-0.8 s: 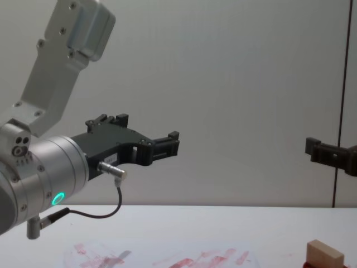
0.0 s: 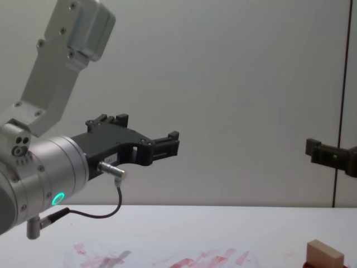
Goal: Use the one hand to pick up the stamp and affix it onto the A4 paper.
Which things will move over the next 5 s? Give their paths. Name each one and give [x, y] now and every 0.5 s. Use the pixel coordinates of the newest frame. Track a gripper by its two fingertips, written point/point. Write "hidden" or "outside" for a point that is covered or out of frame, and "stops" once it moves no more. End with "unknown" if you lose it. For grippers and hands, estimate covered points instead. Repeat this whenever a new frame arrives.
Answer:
wooden block stamp: [325, 259] [325, 259] [325, 259] [325, 259] [325, 259] [324, 259] [321, 256] [302, 224] [268, 219] [257, 240] [245, 261]
right gripper: [310, 146]/[356, 131] [313, 176]/[356, 159] [316, 214]/[356, 198] [315, 237]/[356, 220] [315, 253]/[349, 238] [316, 256]/[337, 247] [315, 253]/[328, 248] [296, 220]/[310, 215] [262, 216]/[276, 209] [250, 237]/[264, 231] [239, 259]/[252, 252]

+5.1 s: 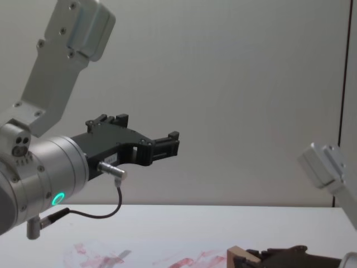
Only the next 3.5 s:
wooden block stamp: [243, 265] [242, 267] [244, 266] [258, 205] [284, 214] [311, 223] [326, 243] [329, 260]
right gripper: [237, 263]/[250, 256] [235, 265]/[248, 259] [238, 265]/[250, 259] [252, 201]/[266, 196] [278, 210]/[292, 205] [305, 219]/[319, 214] [320, 241]/[332, 235] [324, 253]/[338, 246]

